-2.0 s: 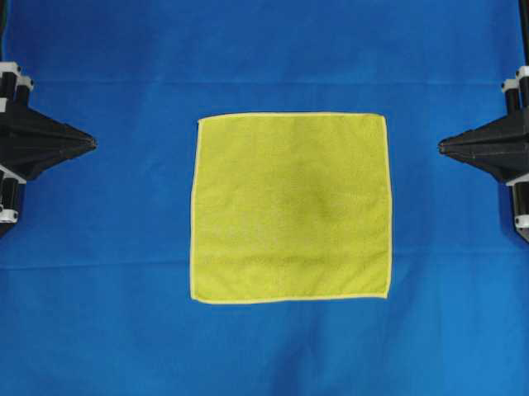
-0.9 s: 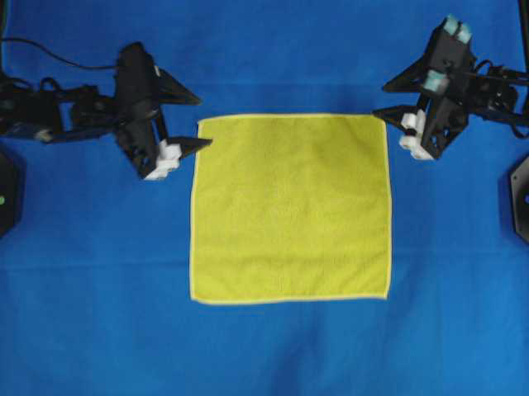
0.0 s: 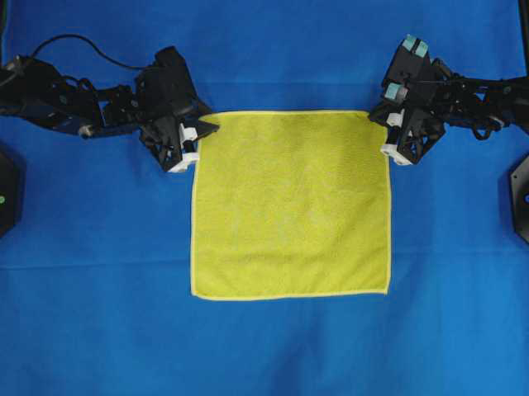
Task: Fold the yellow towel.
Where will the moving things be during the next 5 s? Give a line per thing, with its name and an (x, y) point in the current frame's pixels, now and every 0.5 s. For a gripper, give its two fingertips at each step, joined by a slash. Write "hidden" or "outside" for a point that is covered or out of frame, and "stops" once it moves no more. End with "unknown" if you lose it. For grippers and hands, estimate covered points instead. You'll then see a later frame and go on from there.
yellow towel: (291, 205) (289, 202) (289, 200) (289, 219) (287, 240) (285, 247) (286, 249) (286, 250) (286, 249) (287, 249) (290, 241)
robot's left gripper: (211, 113)/(217, 130) (212, 112)/(215, 119) (212, 120)/(214, 127) (206, 170)/(207, 177) (195, 251)/(194, 259) (198, 258)/(194, 277) (200, 255)/(190, 297) (207, 201)/(206, 239) (207, 192)/(209, 228) (203, 206)/(204, 224) (199, 211)/(199, 219)
robot's right gripper: (371, 125)/(378, 110) (374, 123)/(380, 110) (376, 117)/(382, 103) (383, 159)/(388, 145) (382, 253)/(384, 237) (373, 264)/(374, 249) (383, 283)/(383, 235) (370, 231)/(382, 189) (375, 228)/(388, 188) (380, 217)/(384, 204) (382, 214)/(386, 200)

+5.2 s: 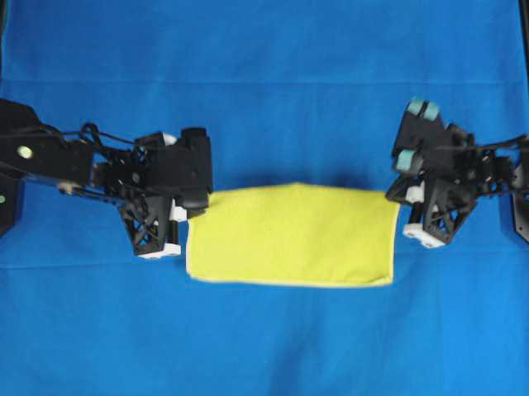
yellow towel: (292, 236) (304, 217) (316, 198) (331, 184) (360, 191) (389, 197) (346, 206) (323, 206) (316, 206) stops
robot's left gripper: (203, 207)/(203, 215) (199, 213)/(198, 223) (237, 254)/(235, 264) (316, 286)/(314, 297) (355, 296)/(352, 306) (414, 309)/(412, 319) (306, 294)/(305, 303) (295, 293)/(294, 304) (286, 267)/(282, 313) (254, 245)/(247, 295) (193, 146)/(189, 199)
robot's right gripper: (387, 205)/(391, 191) (393, 198)/(397, 183) (386, 122)/(394, 108) (339, 70)/(347, 56) (367, 73)/(376, 59) (416, 84)/(426, 70) (324, 103)/(331, 90) (301, 107)/(307, 93) (293, 124)/(312, 77) (315, 136)/(331, 85) (391, 153)/(400, 98)

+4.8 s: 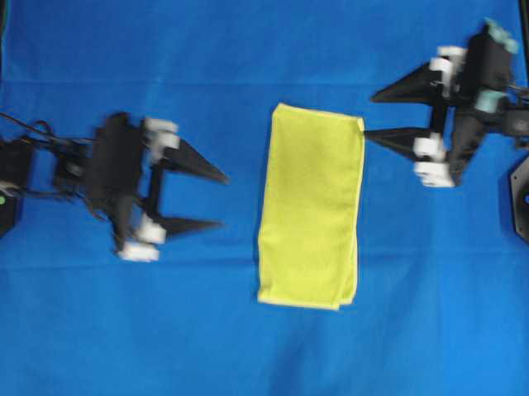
yellow towel: (312, 206) (312, 206) (312, 206) (312, 206) (311, 205) (310, 201) (309, 197) (314, 187) (312, 202) (312, 230) (310, 233)
robot's left gripper: (230, 179)/(224, 232) (148, 139)/(145, 191) (150, 138)/(147, 190) (234, 112)/(240, 158) (265, 91)/(277, 129) (279, 99)/(288, 125) (280, 110)/(283, 117) (277, 101)/(279, 108) (272, 141)/(273, 149) (267, 236)/(266, 245) (263, 252)/(262, 260)
robot's right gripper: (361, 145)/(374, 91) (407, 168)/(413, 113) (405, 163)/(413, 109) (375, 132)/(395, 87) (356, 133)/(378, 93) (346, 136)/(362, 105) (349, 127)/(356, 113) (359, 108)/(367, 94) (361, 141)/(369, 126) (363, 220)/(370, 204) (356, 238)/(362, 222)

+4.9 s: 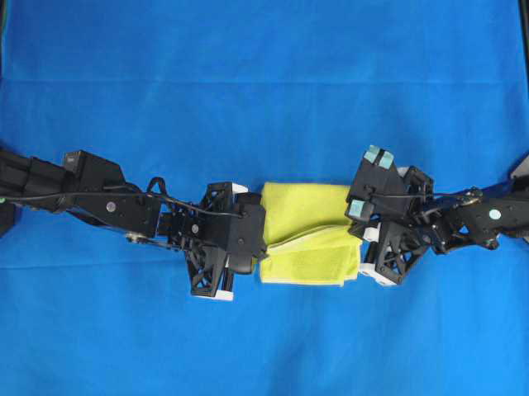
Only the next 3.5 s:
robot's left gripper: (263, 252)/(262, 260) (264, 246)/(258, 281) (246, 248)/(237, 287) (170, 204)/(158, 249) (82, 159)/(74, 204) (72, 157)/(65, 201) stops
robot's right gripper: (355, 237)/(362, 221) (353, 260)/(369, 214) (362, 253)/(377, 201) (409, 199)/(420, 137) (457, 168)/(468, 109) (455, 170)/(466, 114) stops

